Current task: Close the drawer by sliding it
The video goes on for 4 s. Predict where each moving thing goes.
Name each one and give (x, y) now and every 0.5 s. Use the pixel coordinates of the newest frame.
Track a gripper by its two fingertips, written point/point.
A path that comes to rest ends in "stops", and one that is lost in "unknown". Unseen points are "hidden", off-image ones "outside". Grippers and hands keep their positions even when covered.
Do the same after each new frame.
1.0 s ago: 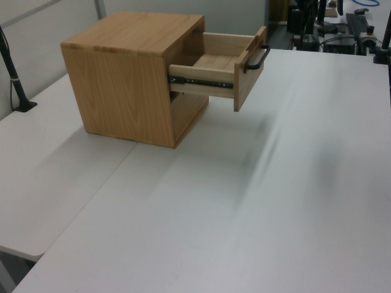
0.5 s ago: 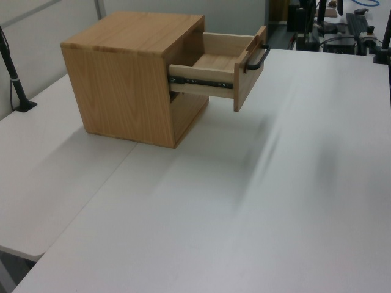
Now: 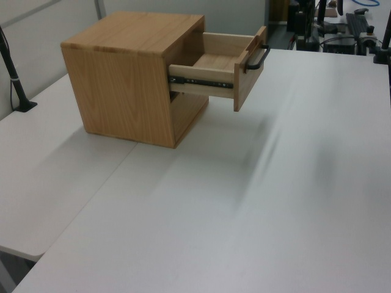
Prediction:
wooden drawer with black handle: (221, 67) (221, 67) (215, 67) (188, 63) (162, 60) (153, 59) stops
gripper: (307, 36)/(302, 46) (293, 56)/(293, 56) (265, 65)/(265, 65) (231, 64)/(231, 64) (201, 60)/(201, 60) (192, 61)/(192, 61) (226, 55)/(224, 57) (295, 34)/(291, 43) (305, 35)/(298, 46)

